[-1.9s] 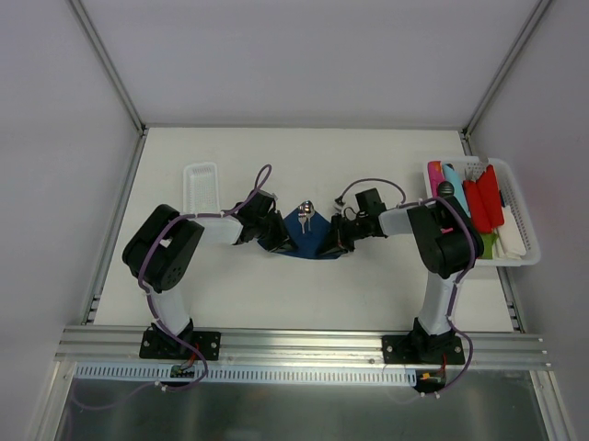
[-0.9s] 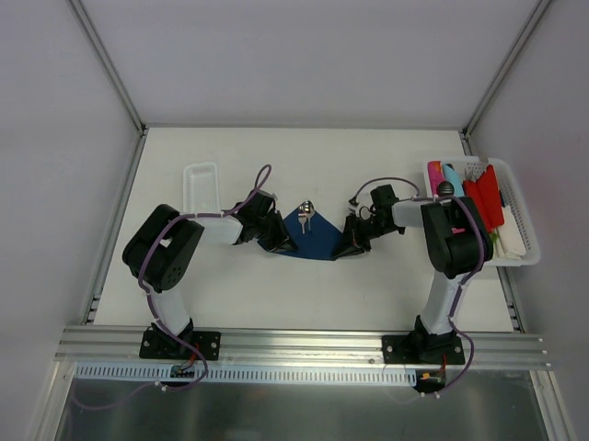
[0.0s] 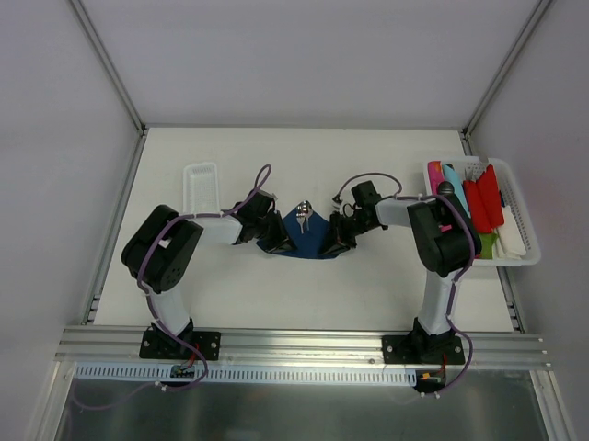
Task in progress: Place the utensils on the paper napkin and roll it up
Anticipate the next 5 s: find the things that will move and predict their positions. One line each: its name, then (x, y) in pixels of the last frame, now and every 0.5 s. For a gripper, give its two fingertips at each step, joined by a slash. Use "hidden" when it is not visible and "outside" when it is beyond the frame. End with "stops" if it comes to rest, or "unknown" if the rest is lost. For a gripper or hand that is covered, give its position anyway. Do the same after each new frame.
robot's left gripper: (295, 248)/(296, 248) (291, 241)/(295, 239) (296, 256)/(298, 255) (295, 258)/(296, 258) (275, 264)/(276, 263) (302, 238)/(304, 237) (294, 256)/(296, 255) (270, 264)/(273, 263) (282, 249)/(286, 248) (291, 253)/(294, 252) (292, 256)/(293, 255)

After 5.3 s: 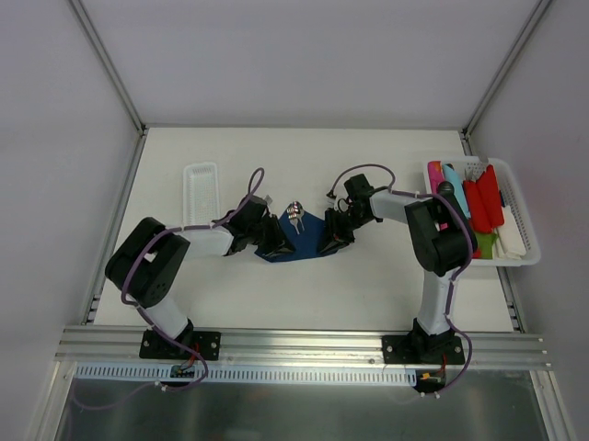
robot's left gripper: (294, 251)/(296, 249) (308, 239)/(309, 238) (311, 244)/(311, 243) stops
robot's right gripper: (319, 251)/(321, 252) (319, 251)/(321, 252) (319, 251)/(321, 252) (318, 251)/(322, 252) (326, 242)/(335, 244) (337, 231)/(351, 234) (327, 231)/(337, 235) (329, 236)/(331, 237) (321, 235)/(321, 235) (309, 241)/(309, 241) (311, 244)/(311, 244)

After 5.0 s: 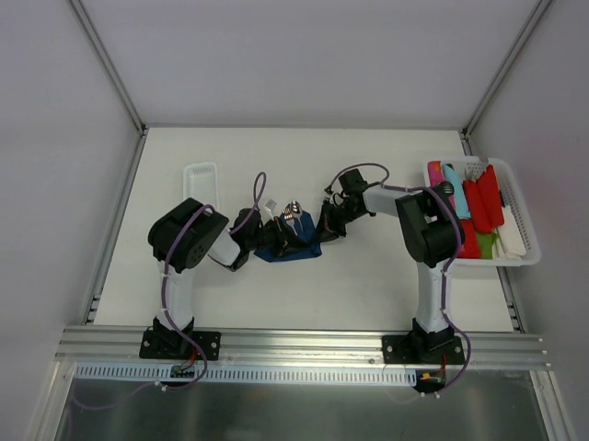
robot's left gripper: (308, 245)/(309, 245) (308, 239)/(309, 238) (299, 252)/(299, 251) (299, 252)/(299, 251) (299, 251)/(300, 251) (299, 251)/(300, 251) (293, 253)/(294, 252) (284, 247)/(285, 246) (294, 244)/(295, 243) (295, 246)/(295, 246) (290, 245)/(290, 245)
robot's right gripper: (310, 243)/(310, 243) (312, 244)/(312, 244) (312, 244)/(312, 244) (314, 243)/(314, 243) (307, 239)/(307, 239) (298, 243)/(298, 243) (290, 237)/(299, 245) (286, 233)/(298, 245) (285, 231)/(297, 244) (286, 231)/(298, 244) (296, 223)/(302, 229)

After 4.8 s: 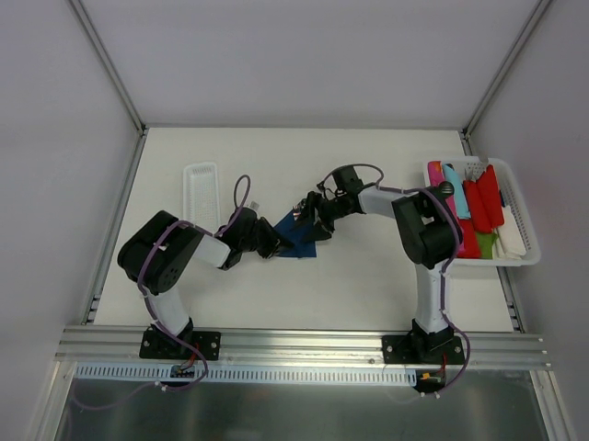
robot's right gripper: (291, 230)/(301, 240) (296, 222)/(298, 224) (296, 229)/(297, 229) (298, 232)/(299, 232) (296, 234)/(296, 234) (298, 233)/(298, 233) (298, 234)/(298, 234) (293, 233)/(293, 233) (296, 245)/(296, 245) (292, 243)/(292, 243) (295, 254)/(295, 254)

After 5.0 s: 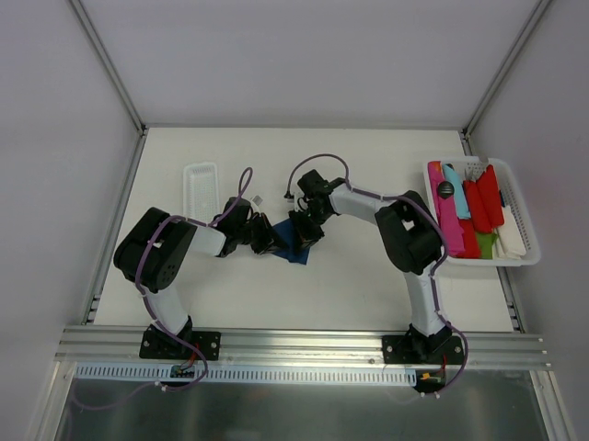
robot's left gripper: (287, 247)/(288, 246) (287, 247)/(288, 246) (288, 247)/(288, 246) (288, 247)/(288, 246) (288, 247)/(288, 246) (287, 246)/(288, 246) (287, 246)/(288, 246) (265, 229)/(274, 225) (255, 239)/(265, 235) (264, 230)/(268, 229) (263, 233)/(271, 230)
robot's right gripper: (295, 254)/(295, 254) (298, 225)/(301, 226) (303, 223)/(305, 225) (303, 228)/(304, 229) (301, 226)/(302, 226) (298, 227)/(299, 228) (300, 228)/(300, 229) stops

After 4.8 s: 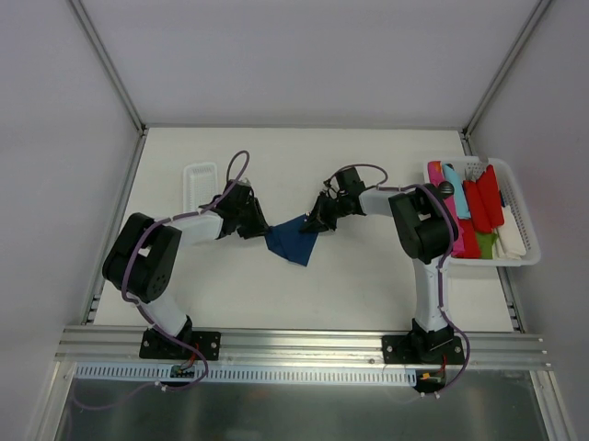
robot's left gripper: (264, 233)/(270, 231) (263, 231)/(271, 227) (272, 230)/(280, 226) (279, 226)/(285, 222) (280, 221)/(286, 217) (273, 237)/(279, 234) (269, 245)/(276, 241) (272, 243)/(278, 238) (271, 249)/(276, 243) (271, 244)/(276, 238) (264, 236)/(267, 233)

